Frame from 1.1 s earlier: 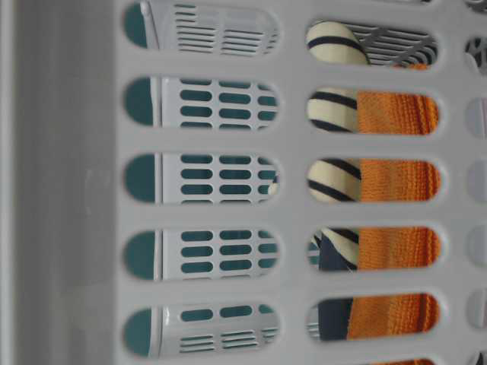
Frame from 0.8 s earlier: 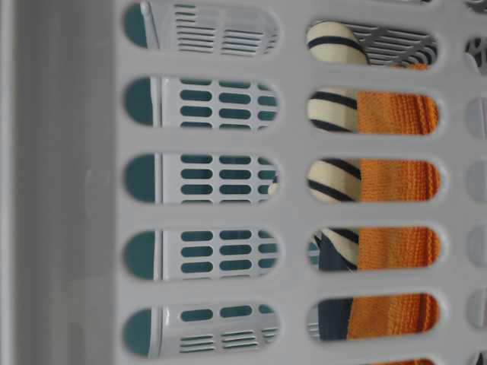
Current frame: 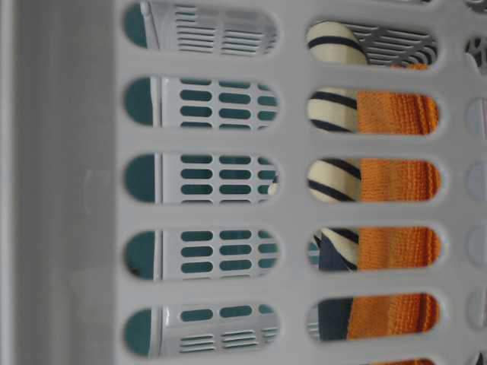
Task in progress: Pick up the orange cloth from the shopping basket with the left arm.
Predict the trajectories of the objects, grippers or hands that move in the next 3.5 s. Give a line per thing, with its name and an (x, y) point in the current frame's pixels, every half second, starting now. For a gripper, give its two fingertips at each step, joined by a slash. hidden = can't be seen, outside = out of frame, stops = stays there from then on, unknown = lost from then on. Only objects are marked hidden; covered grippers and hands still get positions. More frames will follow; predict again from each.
orange cloth: (399, 219) (399, 219) (399, 219) (403, 220) (260, 211) (82, 199) hidden hidden
black gripper: (122, 251)/(140, 272) (212, 215)/(218, 235) (349, 201)/(343, 218) (423, 201)/(422, 223) (282, 200)/(283, 219) (90, 198)/(92, 213) outside outside

